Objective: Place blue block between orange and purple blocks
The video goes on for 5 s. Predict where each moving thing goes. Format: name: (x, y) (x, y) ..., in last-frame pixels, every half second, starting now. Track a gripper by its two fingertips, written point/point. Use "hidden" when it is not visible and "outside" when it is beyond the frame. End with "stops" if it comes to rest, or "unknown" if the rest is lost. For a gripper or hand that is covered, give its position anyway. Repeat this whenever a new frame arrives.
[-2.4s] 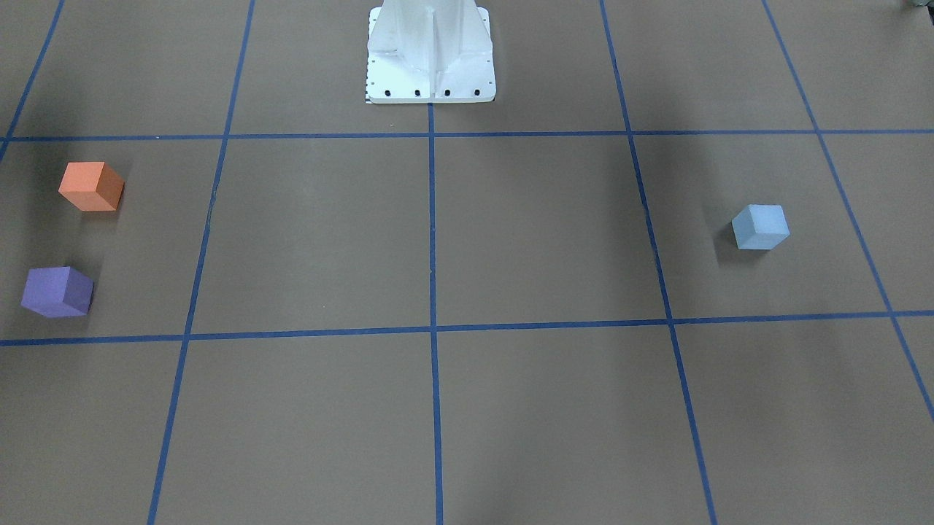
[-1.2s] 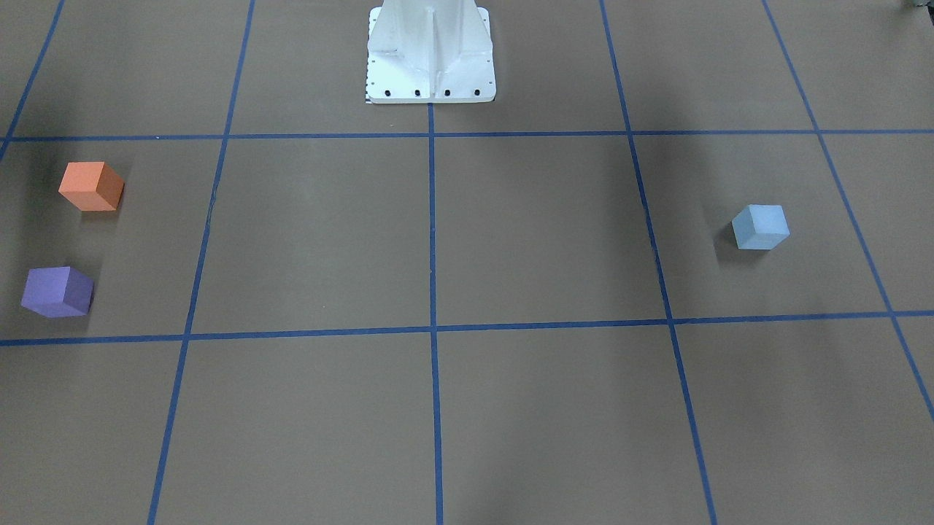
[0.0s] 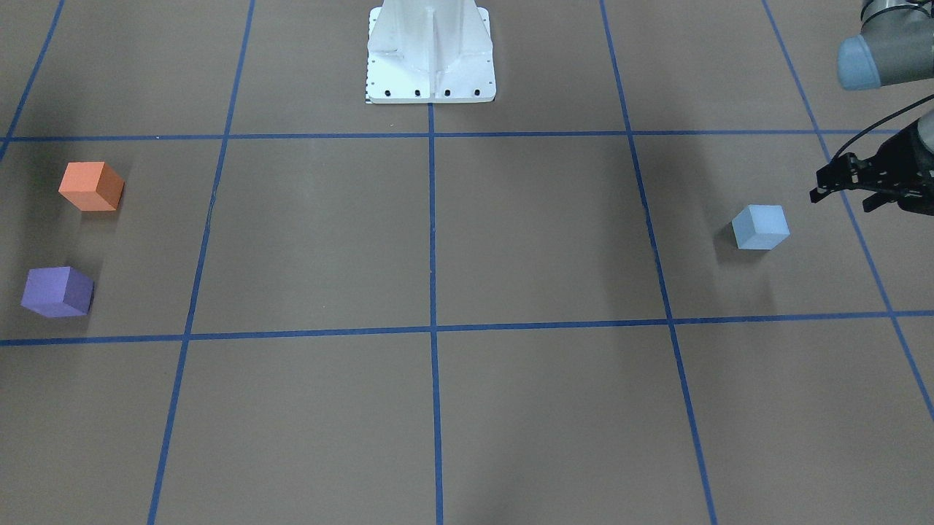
light blue block: (760, 227) (760, 227) (760, 227) (760, 227) (756, 228) (747, 230) (674, 234) (547, 229) (410, 214) (353, 214) (347, 220)
robot's left gripper: (862, 207)/(813, 198) (805, 214)/(758, 207) (792, 215)/(746, 210) (776, 215)/(732, 212) (771, 228)/(727, 225) (760, 233)/(729, 230) (695, 244)/(665, 241) (532, 221)/(500, 220) (402, 205)/(368, 206) (365, 218)/(332, 220) (369, 220)/(329, 222)

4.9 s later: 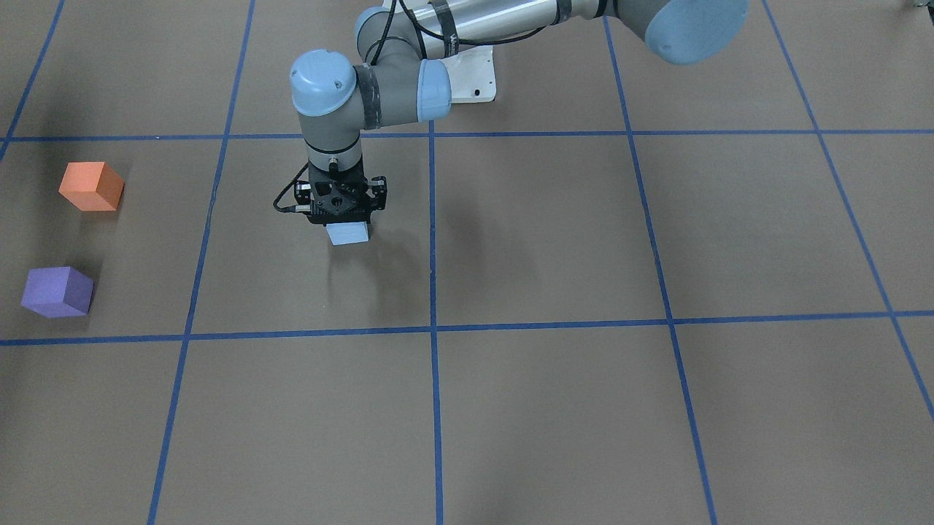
light blue block: (347, 220) (347, 220) (347, 220) (347, 220) (347, 220) (347, 220) (347, 220) (344, 219) (338, 217) (332, 215) (216, 206)
robot's left gripper: (366, 220)/(331, 222) (370, 217)/(318, 218) (462, 189)/(407, 189) (620, 196)/(565, 193) (674, 204)/(617, 201) stops
robot's right gripper: outside outside (6, 213)/outside (227, 213)/(165, 219) (372, 183)/(318, 184) (376, 200)/(323, 203) (372, 206)/(320, 213) (366, 215)/(316, 221) (366, 226)/(322, 233) (361, 226)/(328, 232) (249, 214)/(212, 215)

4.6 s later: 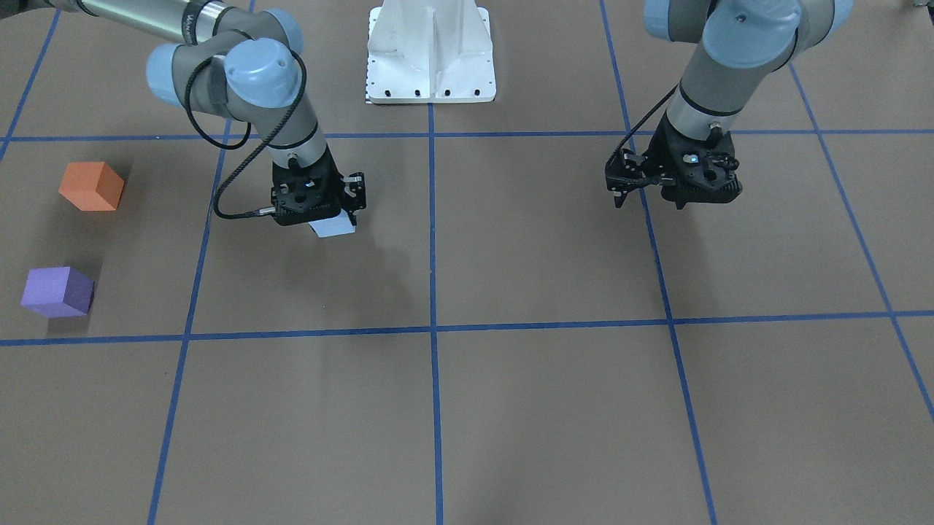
light blue block: (331, 214) (189, 204) (140, 210) (99, 218) (58, 226) (62, 235) (67, 237) (73, 239) stops
robot's right gripper: (352, 223)/(319, 229) (221, 213)/(183, 212) (112, 223)/(72, 220) (81, 230)/(43, 228) (77, 235)/(41, 234) (83, 245)/(48, 245) (95, 250)/(59, 250) (100, 249)/(64, 250) (101, 247)/(58, 248) (98, 234)/(44, 236) (43, 213)/outside

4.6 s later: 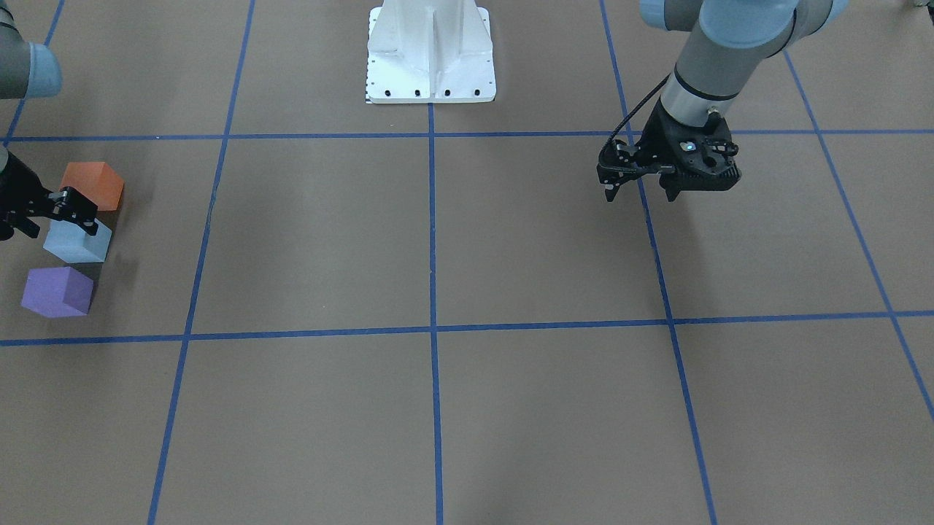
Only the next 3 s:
robot's left gripper: (666, 198)/(610, 198) (688, 191)/(630, 188) (800, 192)/(739, 184) outside/(910, 194) outside outside outside
robot's right gripper: (92, 229)/(38, 231) (29, 212)/outside outside outside outside outside outside

